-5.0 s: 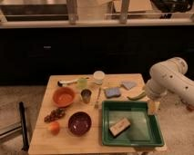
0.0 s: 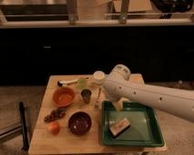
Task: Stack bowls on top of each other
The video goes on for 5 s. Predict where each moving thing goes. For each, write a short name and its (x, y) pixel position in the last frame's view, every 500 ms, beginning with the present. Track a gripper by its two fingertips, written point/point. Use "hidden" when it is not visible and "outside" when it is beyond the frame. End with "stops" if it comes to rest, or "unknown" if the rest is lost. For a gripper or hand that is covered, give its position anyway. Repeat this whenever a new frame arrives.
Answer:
robot's right gripper: (117, 108)/(104, 91) (116, 108)/(102, 91) (116, 109)/(102, 92) (115, 110)/(100, 94) (113, 111)/(98, 95) (111, 113)/(96, 97) (106, 116)/(89, 101) (101, 121)/(82, 107) (97, 124)/(78, 112) (95, 126)/(76, 115) (95, 129)/(77, 118)

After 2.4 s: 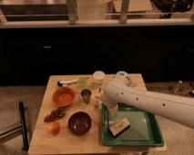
dark purple bowl: (80, 123) (80, 123) (80, 123) (80, 123) (80, 123) (80, 123) (80, 122) (81, 120) (82, 117) (83, 115) (84, 113)
robot's right gripper: (111, 113)/(96, 96) (107, 115)/(90, 100) (102, 120)/(83, 106) (98, 124)/(79, 111) (95, 126)/(75, 114) (95, 129)/(77, 118) (95, 131)/(77, 120) (94, 131)/(79, 123) (88, 128)/(84, 126) (88, 127)/(86, 126) (89, 126)/(88, 125)

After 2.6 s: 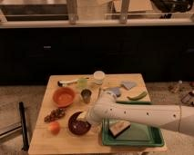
dark purple bowl: (80, 123) (81, 121) (82, 119) (83, 117) (83, 115) (84, 113) (85, 111) (86, 109) (87, 106) (88, 104) (89, 102)
robot's right gripper: (95, 129)/(77, 118) (95, 131)/(77, 121) (93, 131)/(80, 123) (87, 128)/(84, 126) (88, 127)/(87, 126) (90, 126)/(88, 125) (92, 124)/(90, 124) (94, 122)/(93, 121) (96, 119)/(95, 118) (98, 115)/(97, 114) (98, 110)/(96, 109)

